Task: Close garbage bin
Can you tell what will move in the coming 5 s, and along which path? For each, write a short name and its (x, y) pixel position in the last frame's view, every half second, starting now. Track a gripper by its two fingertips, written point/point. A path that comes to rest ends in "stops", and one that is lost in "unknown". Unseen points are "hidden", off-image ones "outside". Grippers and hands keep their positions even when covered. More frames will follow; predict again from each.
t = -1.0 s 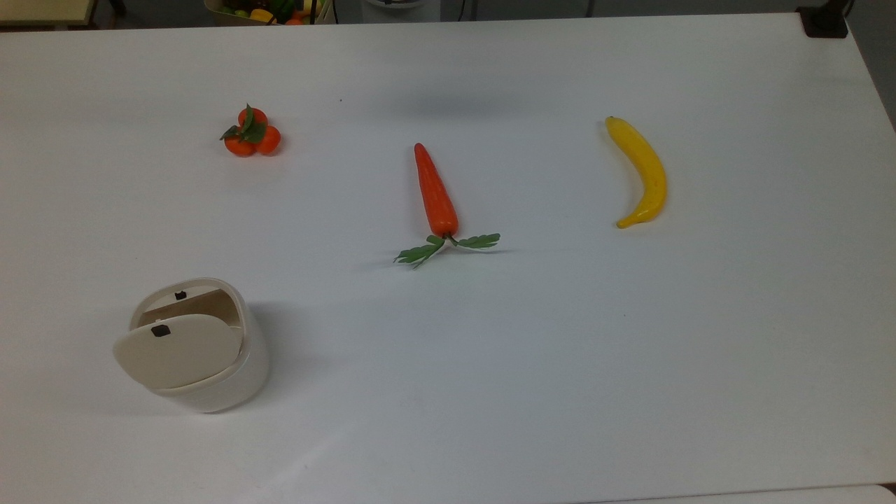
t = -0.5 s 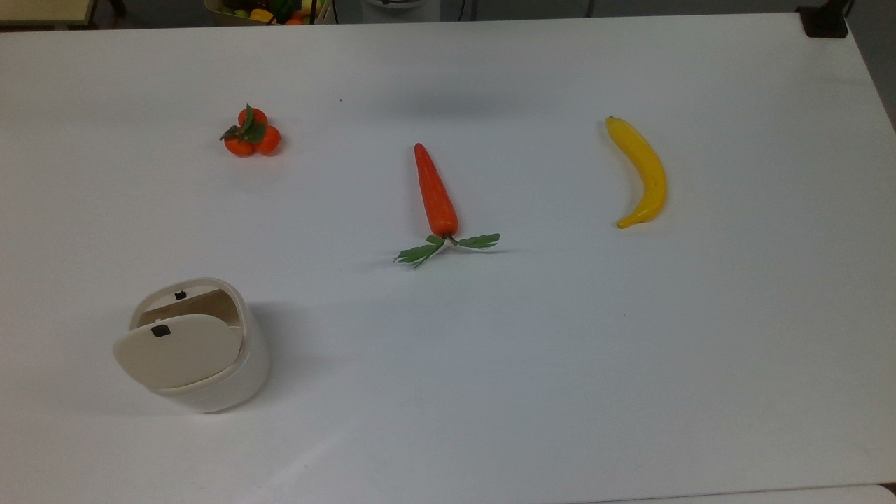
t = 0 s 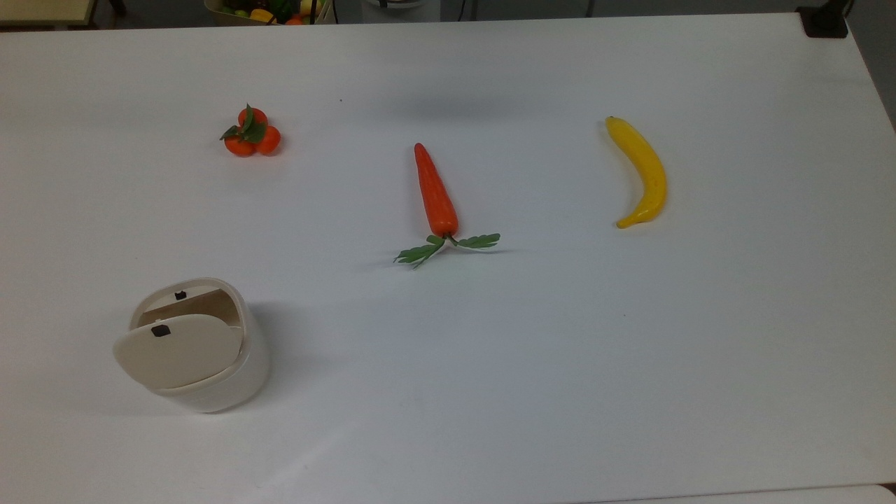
gripper: (301, 11)/(380, 6) (329, 30)/(356, 28) (344, 35)/(345, 35) (337, 52)/(337, 52) (302, 125)/(303, 125) (276, 183)/(278, 183) (223, 248)/(223, 248) (178, 299)/(179, 299) (168, 332)/(169, 333) (159, 337)/(160, 337) (146, 335)/(147, 335)

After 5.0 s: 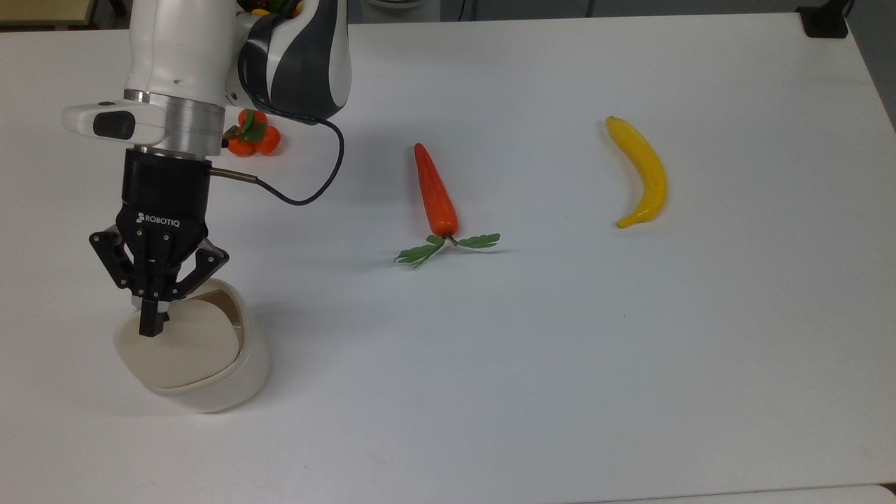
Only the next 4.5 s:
gripper: (146, 335)/(148, 335) (154, 324)/(156, 324) (165, 311)/(167, 311) (177, 307)/(179, 307) (178, 306)/(180, 307) (169, 301)/(171, 302) (155, 239)/(166, 241) (187, 119)/(240, 135) (253, 24)/(322, 44) outside/(422, 11)

